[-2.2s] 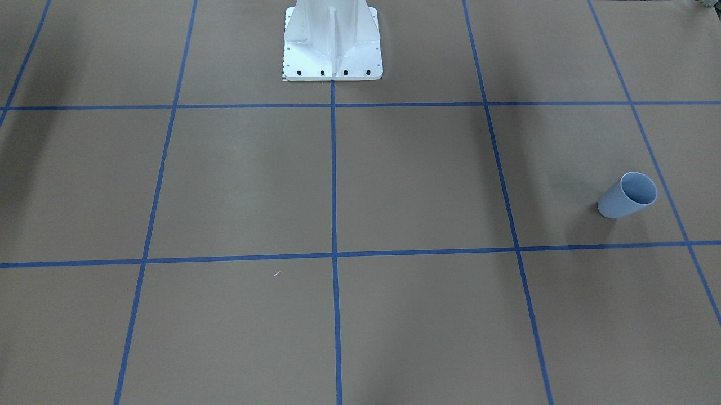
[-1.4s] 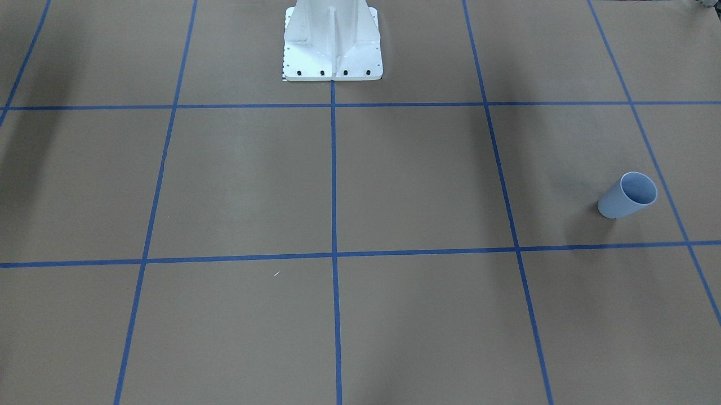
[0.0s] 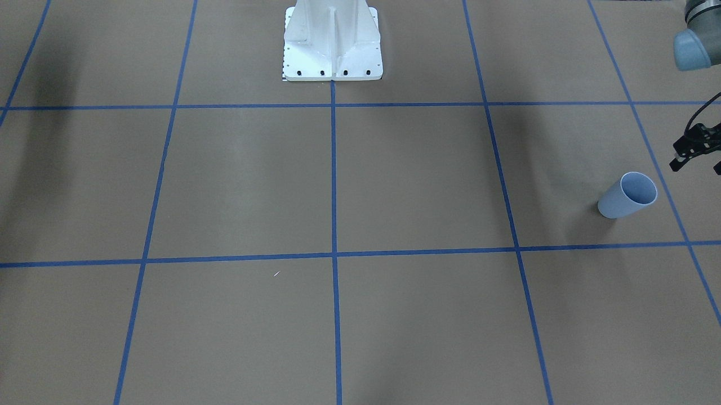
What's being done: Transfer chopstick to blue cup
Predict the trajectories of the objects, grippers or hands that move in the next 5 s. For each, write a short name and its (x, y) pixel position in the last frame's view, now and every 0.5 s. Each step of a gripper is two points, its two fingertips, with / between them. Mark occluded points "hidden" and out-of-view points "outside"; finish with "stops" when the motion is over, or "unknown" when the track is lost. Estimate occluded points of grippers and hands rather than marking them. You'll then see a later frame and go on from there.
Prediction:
blue cup: (626, 196) (626, 196) (626, 196) (613, 197) (550, 203) (488, 209) (429, 196) (372, 177) (327, 161) stops
robot's left gripper: (717, 173)/(676, 170) (699, 188)/(661, 184) (685, 199)/(649, 195) (644, 200)/(623, 196) (615, 206)/(613, 206) (542, 219)/(540, 219) (392, 192)/(390, 192) (339, 169)/(337, 169) (344, 163)/(341, 163) (356, 158)/(329, 158) (436, 167)/(391, 160)

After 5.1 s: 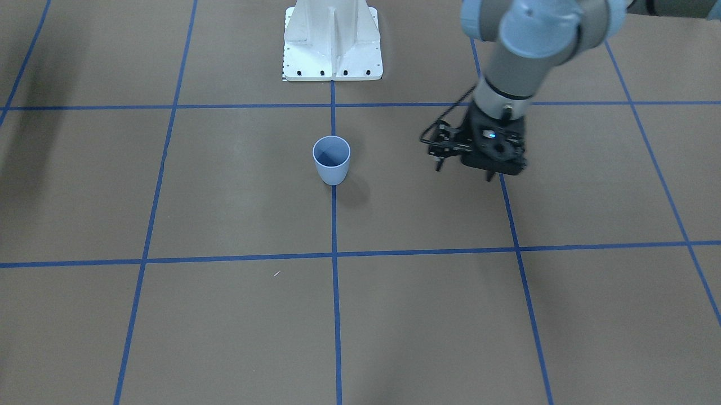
robot's left gripper: (490, 181)/(444, 172) outside/(666, 199) outside outside outside outside outside outside outside outside outside
robot's right gripper: outside outside outside outside outside outside outside outside outside outside (131, 205)/(127, 203)

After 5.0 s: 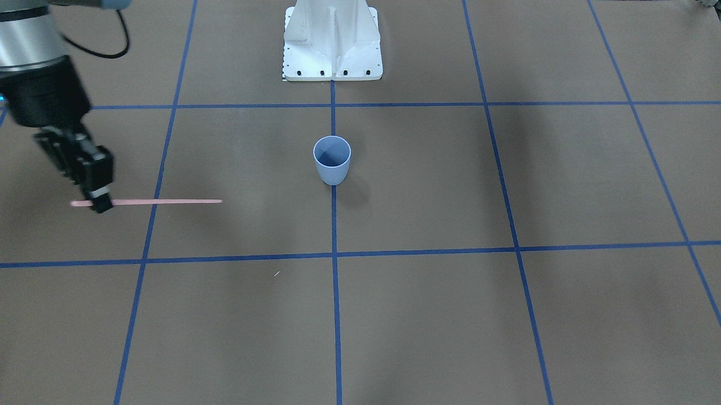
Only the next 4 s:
pink chopstick: (145, 202) (218, 175) (266, 156) (298, 143) (311, 154) (320, 163) stops
robot's right gripper: (133, 204)/(130, 202) (236, 161)/(232, 159) (265, 145)/(261, 143) (281, 146)/(278, 144) (301, 154)/(297, 152) (320, 153)/(287, 139) (259, 173)/(206, 155) (30, 211)/outside outside

